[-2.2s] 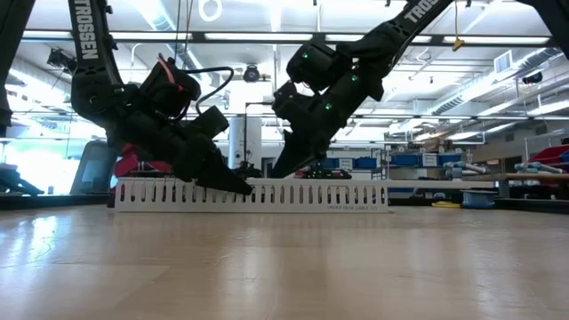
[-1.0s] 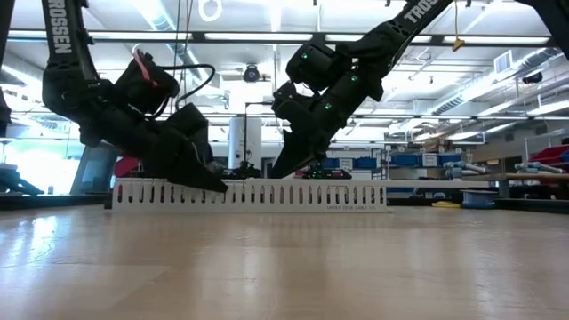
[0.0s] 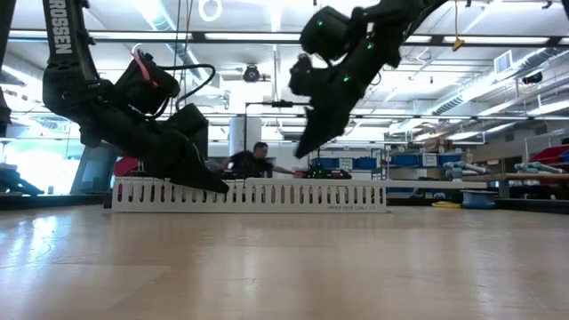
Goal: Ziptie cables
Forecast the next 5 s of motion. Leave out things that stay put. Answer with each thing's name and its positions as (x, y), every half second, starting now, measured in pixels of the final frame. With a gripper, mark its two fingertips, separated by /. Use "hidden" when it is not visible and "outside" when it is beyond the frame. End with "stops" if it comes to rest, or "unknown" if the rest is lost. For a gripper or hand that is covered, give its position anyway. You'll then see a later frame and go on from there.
white duct cover: (365, 182) (347, 182) (343, 182) (343, 182) (343, 182) (343, 182) (336, 182) (328, 182) stops
robot's left gripper: (228, 192)/(227, 192) (228, 192)/(226, 192) (228, 192)/(226, 191) (215, 187)/(212, 185) (210, 188)/(206, 186) (209, 189)/(207, 188) (209, 189)/(207, 188) (209, 189)/(206, 188) (209, 190)/(205, 186) (191, 192)/(186, 186) (187, 196)/(184, 194)
robot's right gripper: (294, 156)/(294, 156) (278, 192)/(278, 192) (278, 192)/(278, 192) (279, 193)/(279, 193) (279, 193)/(279, 193) (279, 193)/(279, 193) (303, 154)/(303, 154) (271, 186)/(271, 186) stops

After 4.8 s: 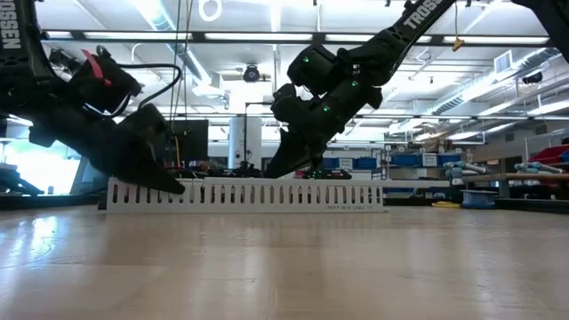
white duct cover: (327, 182) (327, 182) (326, 182) (303, 181) (302, 181) (300, 181) (300, 181) (301, 181) (302, 181) (303, 181) (295, 181)
robot's left gripper: (188, 195)/(184, 191) (187, 196)/(184, 194) (187, 197)/(184, 194) (188, 195)/(185, 193) (191, 192)/(185, 188) (180, 202)/(173, 195) (174, 205)/(167, 197) (176, 204)/(172, 199) (178, 201)/(172, 198) stops
robot's right gripper: (273, 186)/(273, 186) (273, 183)/(273, 183) (309, 174)/(309, 174) (264, 186)/(264, 186) (265, 187)/(265, 187) (267, 189)/(267, 189) (273, 192)/(273, 192) (272, 192)/(272, 192) (272, 192)/(272, 192) (272, 190)/(272, 190) (318, 178)/(318, 178)

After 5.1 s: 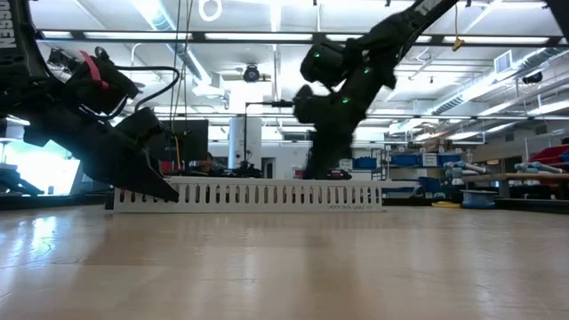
white slotted cable duct: (248, 196) (250, 195) (248, 196) (248, 196) (248, 196) (248, 196) (245, 196) (272, 196) (295, 196) (316, 196) (328, 196)
white duct cover: (293, 181) (292, 180) (290, 181) (290, 181) (290, 181) (290, 181) (287, 181) (310, 181) (332, 182) (352, 182) (364, 182)
robot's left gripper: (183, 197)/(178, 196) (185, 197)/(181, 194) (198, 180)/(194, 174) (201, 143)/(198, 136) (154, 162)/(149, 154) (113, 186)/(121, 173) (90, 190)/(100, 178) (118, 213)/(125, 205) (190, 201)/(193, 196) (202, 164)/(201, 159) (215, 155)/(214, 155)
robot's right gripper: (308, 184)/(308, 184) (282, 184)/(282, 184) (281, 184)/(281, 184) (282, 184)/(282, 184) (282, 185)/(282, 185) (282, 185)/(282, 185) (272, 175)/(272, 175) (275, 143)/(275, 143) (310, 132)/(310, 132) (324, 136)/(324, 136) (337, 167)/(337, 167)

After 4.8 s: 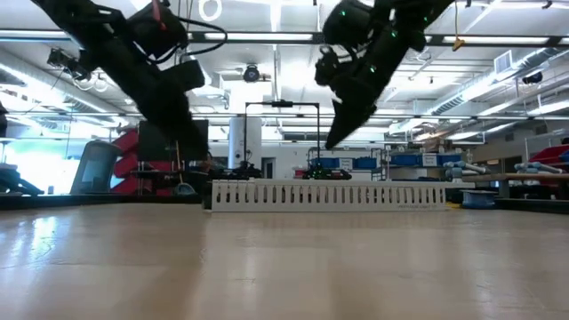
white duct cover: (364, 182) (364, 182) (364, 182) (365, 182) (365, 182) (365, 182) (361, 182) (355, 182) (352, 182) stops
robot's left gripper: (206, 152)/(206, 150) (222, 157)/(223, 156) (222, 171)/(221, 168) (231, 171)/(232, 171) (242, 185)/(242, 189) (239, 195)/(238, 200) (238, 195)/(237, 199) (237, 196)/(236, 200) (238, 194)/(240, 198) (227, 179)/(226, 182) (217, 189)/(217, 190)
robot's right gripper: (326, 144)/(326, 144) (344, 176)/(344, 176) (336, 164)/(336, 164) (334, 161)/(334, 161) (324, 153)/(324, 153) (321, 155)/(321, 155) (312, 172)/(312, 172) (261, 190)/(261, 190) (259, 187)/(259, 187) stops

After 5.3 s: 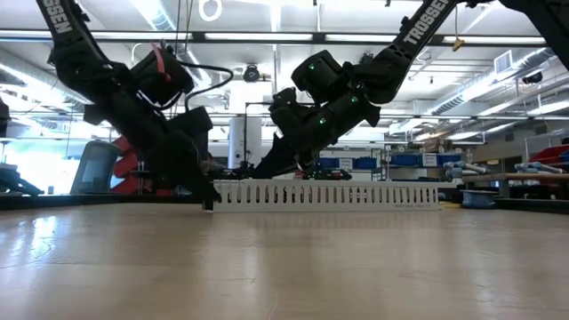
white duct cover: (349, 182) (350, 182) (341, 182) (326, 182) stops
robot's left gripper: (217, 196)/(217, 197) (219, 200)/(220, 201) (219, 200)/(219, 201) (219, 200)/(219, 201) (218, 201)/(218, 202) (218, 199)/(223, 199) (221, 198)/(224, 196) (222, 197)/(225, 195) (222, 198)/(224, 195) (193, 182)/(192, 176) (198, 132)/(195, 120)
robot's right gripper: (258, 186)/(258, 186) (255, 183)/(255, 183) (307, 173)/(307, 173) (274, 185)/(274, 185) (276, 186)/(276, 186) (276, 166)/(276, 166) (282, 170)/(282, 170) (283, 170)/(283, 170) (285, 172)/(285, 172) (289, 175)/(289, 175) (309, 152)/(309, 152)

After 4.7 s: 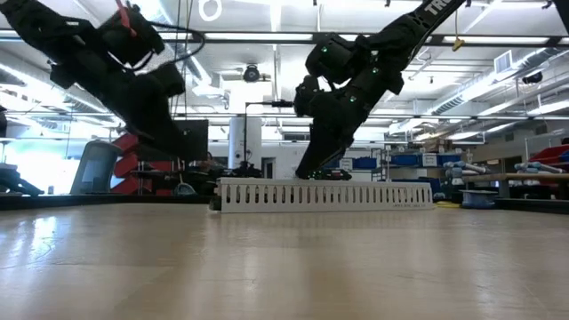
robot's left gripper: (192, 162)/(190, 154) (191, 130)/(187, 114) (188, 130)/(184, 112) (189, 127)/(186, 111) (188, 124)/(186, 116) (186, 114)/(186, 113) (165, 108)/(165, 108) (155, 98)/(155, 98) stops
robot's right gripper: (297, 174)/(297, 174) (325, 143)/(325, 143) (376, 144)/(376, 144) (379, 129)/(379, 129) (396, 131)/(396, 131) (398, 131)/(398, 131) (415, 130)/(415, 130) (432, 116)/(432, 116) stops

